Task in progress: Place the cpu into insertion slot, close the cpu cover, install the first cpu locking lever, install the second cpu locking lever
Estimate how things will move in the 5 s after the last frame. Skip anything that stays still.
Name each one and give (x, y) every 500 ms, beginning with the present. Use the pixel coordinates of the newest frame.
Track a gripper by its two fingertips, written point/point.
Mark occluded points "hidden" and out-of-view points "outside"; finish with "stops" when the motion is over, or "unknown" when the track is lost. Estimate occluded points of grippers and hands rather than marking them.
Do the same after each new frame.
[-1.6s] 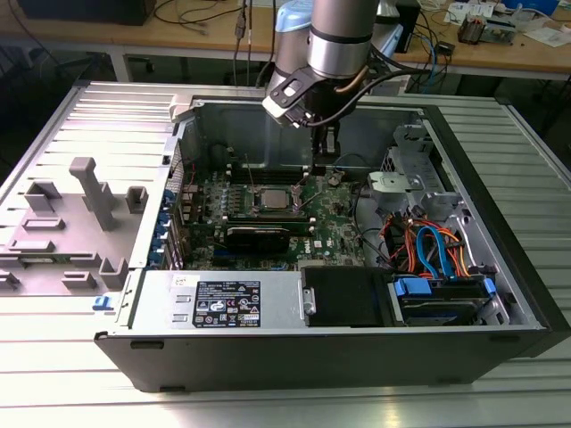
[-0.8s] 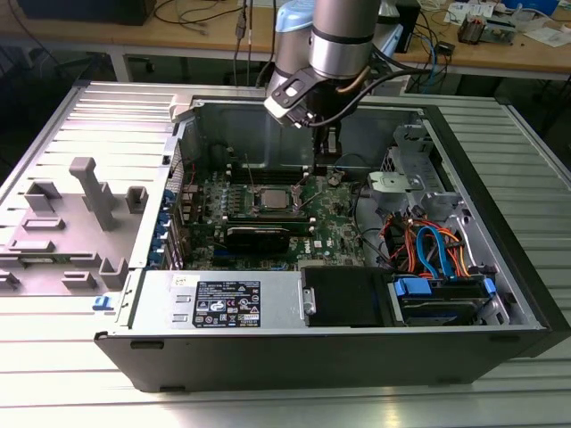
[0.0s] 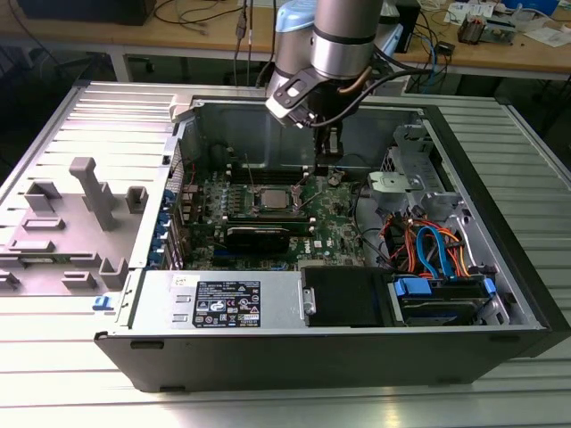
gripper: (320, 174)/(320, 174) (320, 174)/(320, 174) (322, 174)/(322, 174) (323, 174)/(323, 174) (325, 174)/(325, 174) (326, 175)/(326, 174) (328, 175)/(328, 175) stops

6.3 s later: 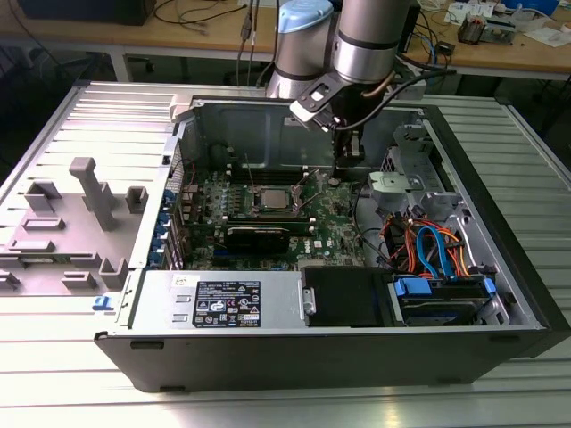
gripper: (338, 177)/(338, 176) (337, 181)/(337, 181) (334, 184)/(334, 184) (333, 183)/(333, 183) (332, 183)/(331, 183) (327, 183)/(327, 183) (325, 183)/(325, 183) (325, 183)/(325, 183) (324, 183)/(324, 183) (321, 183)/(321, 183) (318, 183)/(318, 183)

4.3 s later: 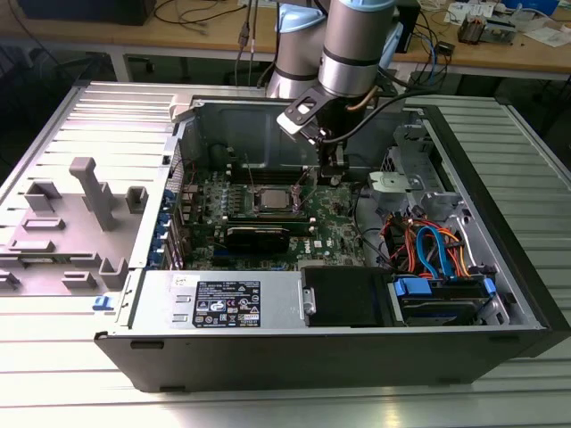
gripper: (323, 183)/(323, 183) (319, 183)/(319, 183) (317, 183)/(317, 183) (317, 183)/(317, 183) (316, 183)/(316, 183) (314, 183)/(314, 183) (312, 183)/(312, 183) stops

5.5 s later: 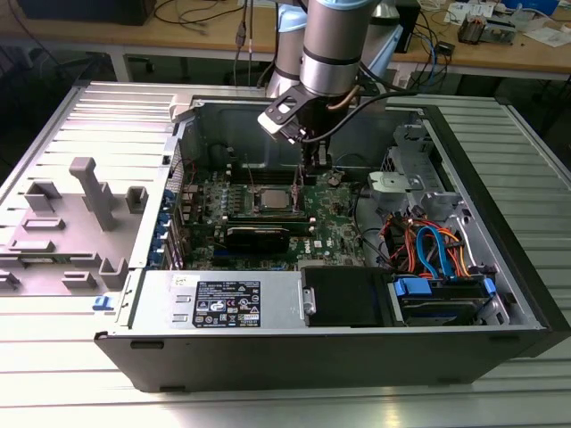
metal CPU socket cover: (295, 183) (294, 183) (281, 194) (276, 198) stops
metal CPU locking lever: (299, 193) (298, 193) (296, 193) (293, 193) (289, 193) (285, 195) (280, 197) stops
gripper: (308, 183)/(308, 183) (306, 183)/(306, 183) (303, 183)/(303, 183) (301, 183)/(301, 183) (291, 184)/(291, 184) (282, 185)/(282, 185) (276, 186)/(276, 186) stops

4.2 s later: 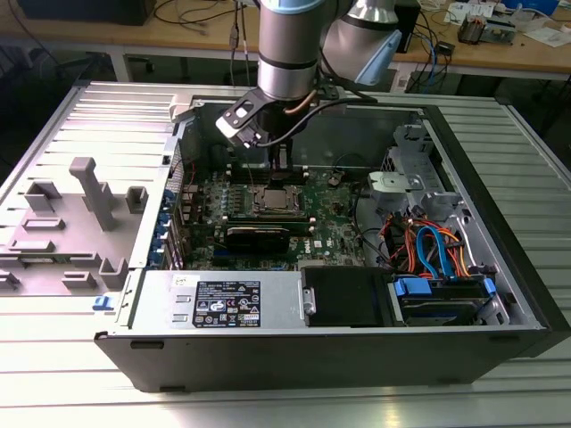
gripper: (276, 186)/(276, 186) (275, 187)/(275, 187) (271, 189)/(271, 189) (266, 193)/(266, 193) (262, 197)/(262, 197) (261, 198)/(261, 198) (261, 198)/(261, 198) (264, 198)/(264, 198) (274, 198)/(274, 198) stops

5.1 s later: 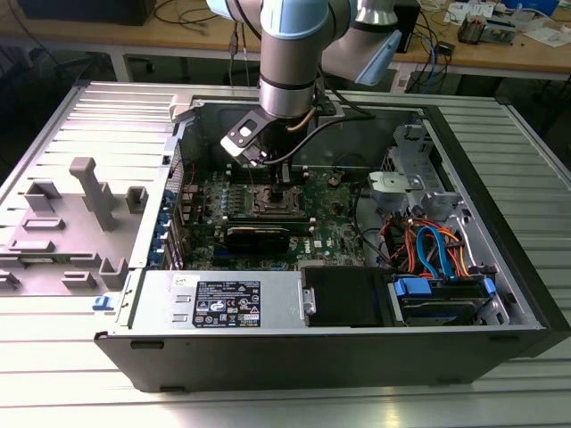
gripper: (276, 198)/(276, 198) (276, 198)/(276, 198) (276, 197)/(276, 197) (277, 195)/(276, 195) (276, 195)/(276, 194) (277, 193)/(277, 192) (277, 190)/(277, 190) (277, 188)/(277, 188) (277, 186)/(277, 186) (277, 184)/(277, 183) (277, 181)/(277, 180)

